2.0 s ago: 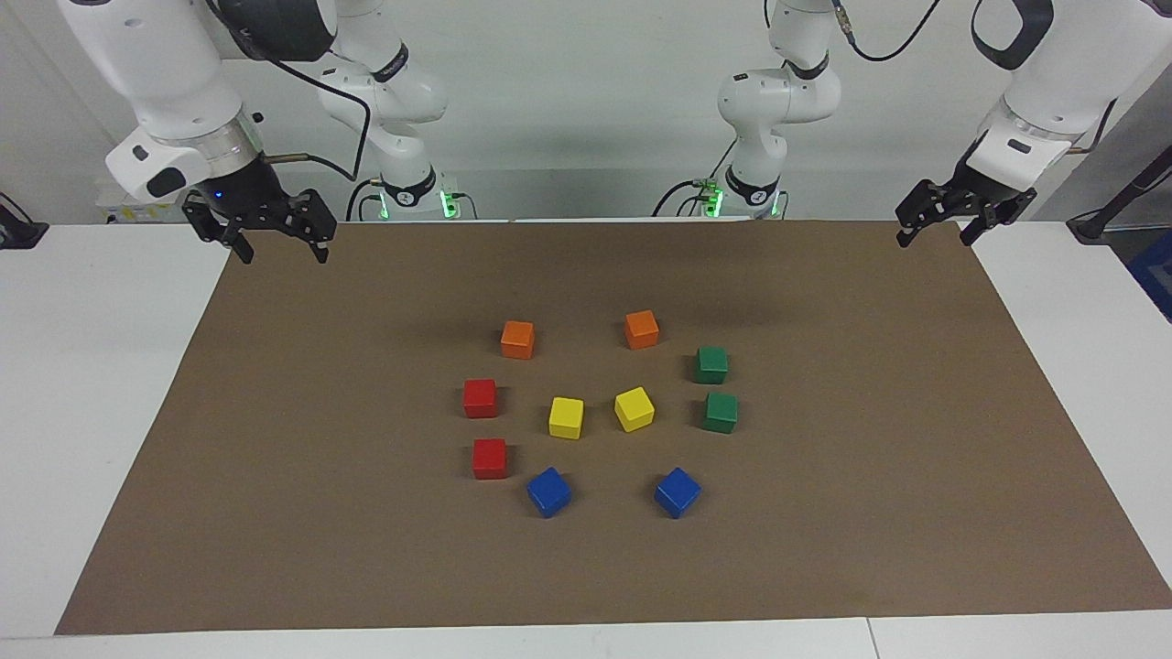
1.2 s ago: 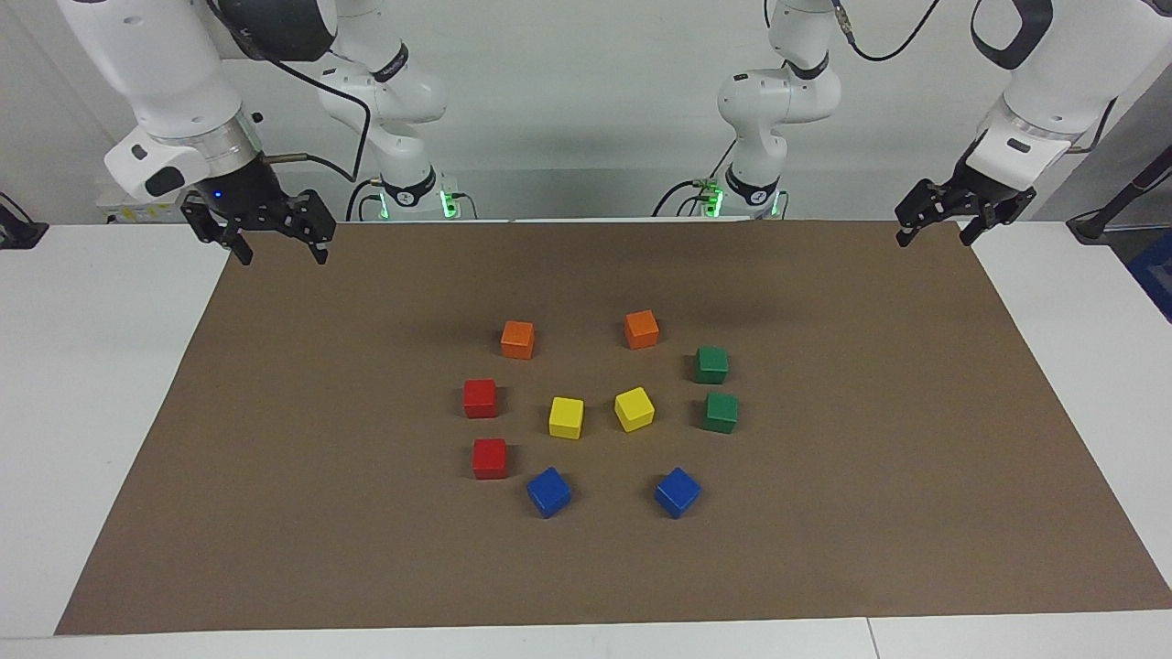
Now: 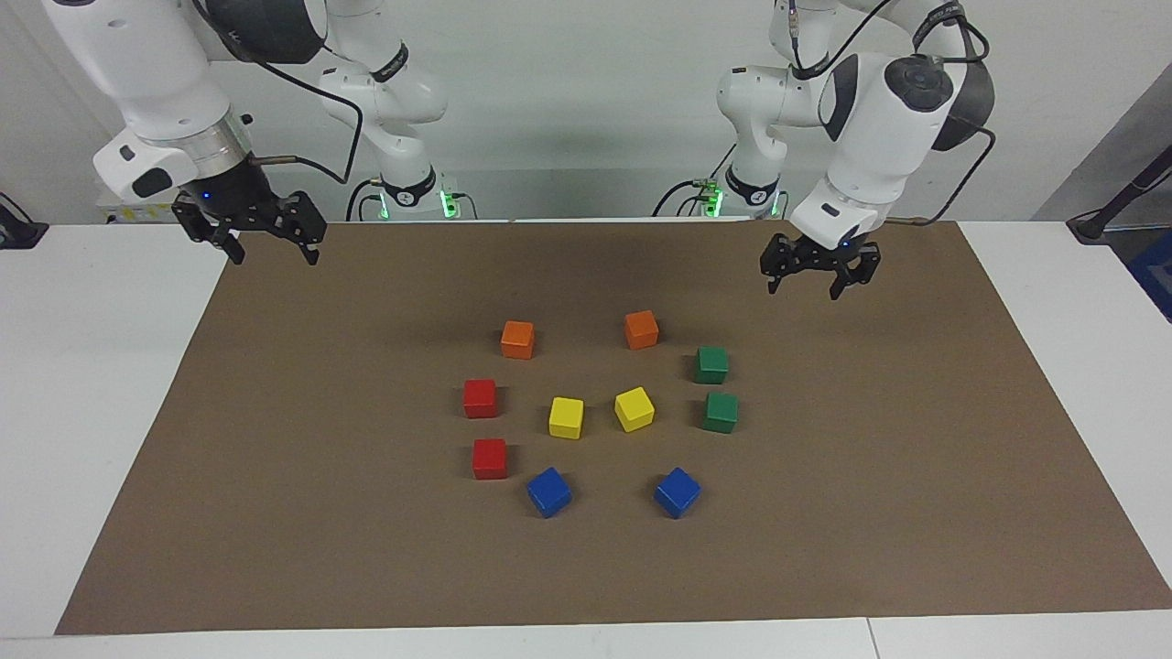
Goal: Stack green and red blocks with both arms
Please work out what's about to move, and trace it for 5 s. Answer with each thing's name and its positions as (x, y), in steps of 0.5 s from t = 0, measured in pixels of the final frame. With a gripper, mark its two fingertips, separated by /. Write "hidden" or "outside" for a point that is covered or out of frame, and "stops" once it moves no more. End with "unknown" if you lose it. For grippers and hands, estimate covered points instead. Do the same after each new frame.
green block: (710, 364) (710, 364) (710, 364) (710, 364) (710, 364) (706, 364) (722, 361) (825, 325) (897, 307) (905, 320) (901, 328)
robot's left gripper: (776, 290)/(833, 295) (726, 325)/(778, 333) (702, 342)/(751, 351) (696, 356)/(744, 365) (690, 364)/(737, 373) (688, 363)/(719, 368) (699, 360)/(727, 364) (797, 325)/(827, 325) (901, 296)/(931, 298) (884, 318)/(912, 320) (881, 327)/(908, 327)
robot's right gripper: (243, 258)/(312, 259) (249, 253)/(317, 254) (249, 253)/(316, 255) (268, 278)/(334, 279) (342, 325)/(402, 327) (410, 370)/(466, 369) (424, 384)/(477, 382) (439, 387)/(491, 385) (449, 392)/(500, 390) (455, 396)/(495, 394) (443, 390)/(473, 389)

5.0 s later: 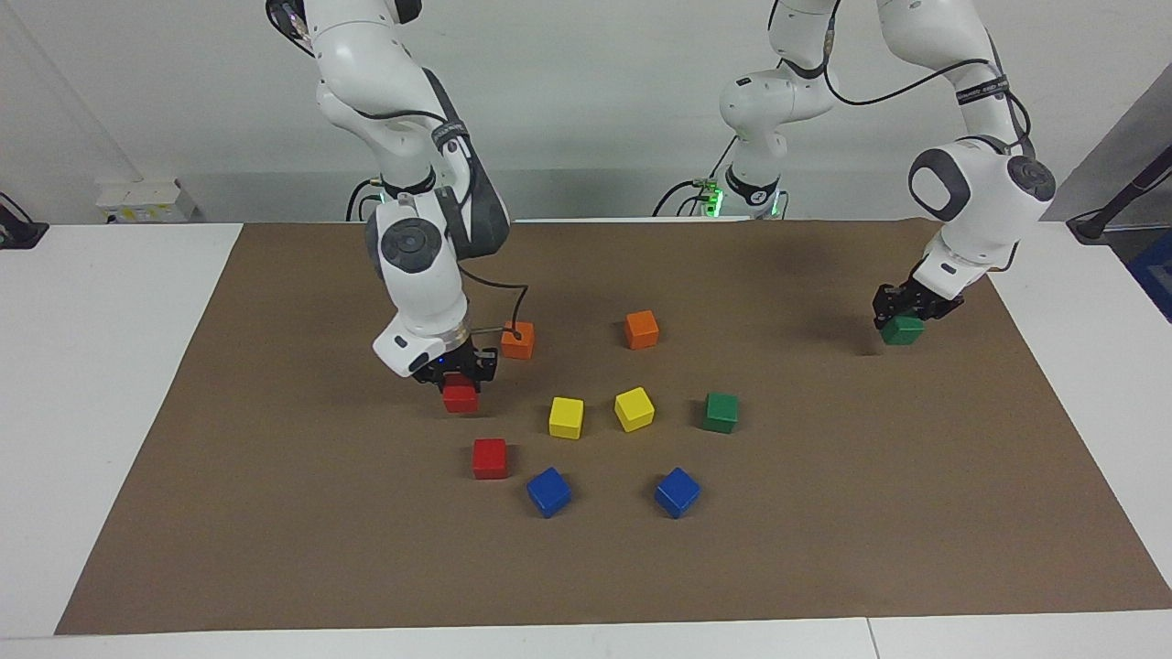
green block: (901, 328) (897, 335) (893, 341) stops
red block: (460, 392) (333, 403) (333, 412) stops
robot's left gripper: (881, 326)/(908, 327) (878, 335)/(903, 334) (873, 340)/(898, 339) (871, 344)/(897, 343) (868, 347)/(898, 345) (875, 343)/(920, 341) (852, 339)/(909, 346) (743, 366)/(797, 380) (705, 389)/(756, 406) (697, 400)/(746, 416) (701, 403)/(740, 417)
robot's right gripper: (444, 390)/(475, 389) (315, 400)/(348, 397) (315, 409)/(347, 406) (327, 411)/(358, 408) (324, 408)/(355, 406) (303, 399)/(357, 394) (337, 367)/(398, 368) (419, 403)/(475, 405) (418, 429)/(476, 427) (438, 442)/(495, 437) (450, 461)/(506, 456)

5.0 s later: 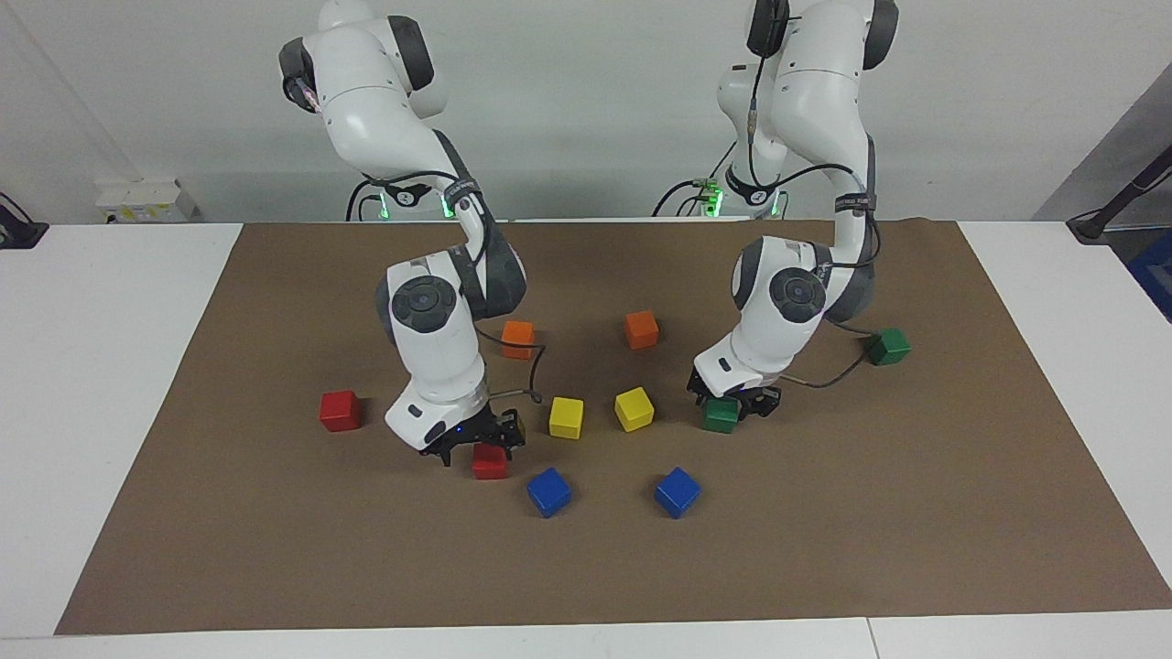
green block: (720, 412) (753, 397) (791, 378) (900, 325) (948, 318) (919, 330) (908, 333) stops
red block: (489, 458) (489, 458) (489, 458) (468, 435) (398, 386) (311, 379) (315, 388) (324, 392) stops
robot's left gripper: (701, 403)/(740, 417) (708, 406)/(735, 416) (777, 370)/(808, 377) (889, 314)/(921, 321) (927, 313)/(957, 318) (900, 329)/(928, 329) (890, 334)/(916, 331) (887, 336)/(912, 333) (887, 336)/(912, 333) (874, 331)/(918, 326) (888, 330)/(933, 325)
robot's right gripper: (449, 461)/(506, 456) (453, 463)/(509, 458) (467, 462)/(521, 457) (465, 450)/(495, 448) (377, 374)/(412, 373) (296, 378)/(330, 375) (301, 386)/(333, 383) (311, 390)/(343, 387) stops

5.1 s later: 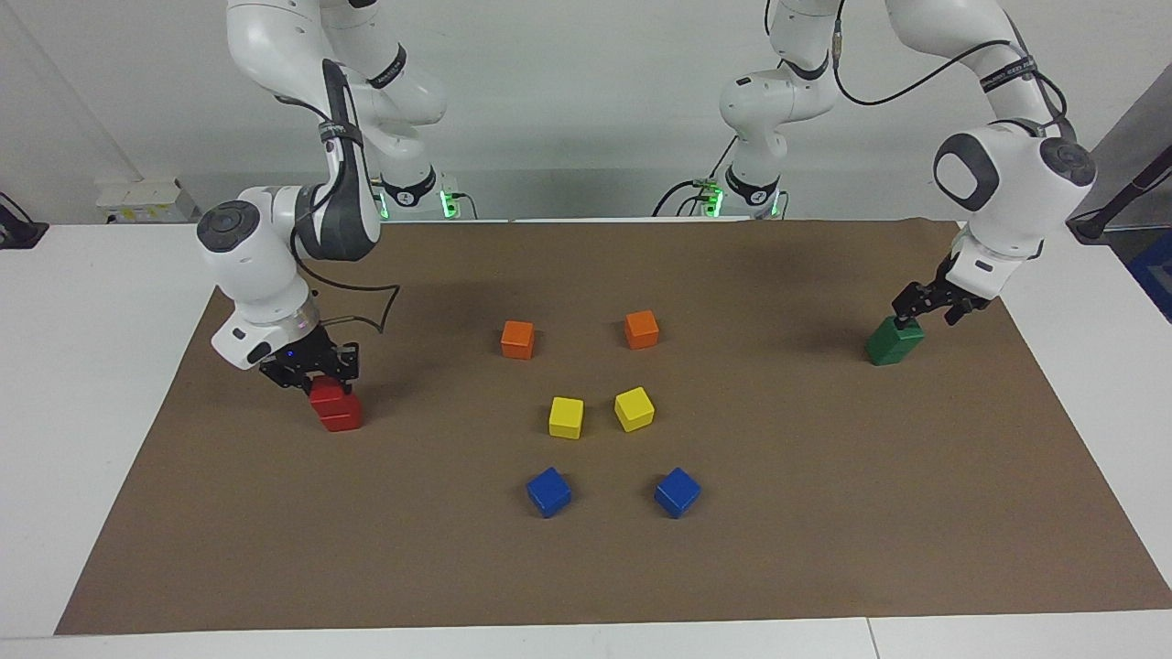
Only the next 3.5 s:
robot's left gripper: (901, 326)/(948, 321) (929, 291)/(984, 288) (925, 250)/(984, 248) (924, 235)/(982, 231) (916, 237)/(974, 233) (896, 237)/(956, 235) stops
robot's right gripper: (315, 395)/(346, 391) (314, 394)/(345, 391) (312, 398)/(344, 394) (308, 398)/(349, 393) (297, 393)/(353, 386) (260, 324)/(325, 319) (241, 223)/(310, 219) (254, 222)/(323, 216)

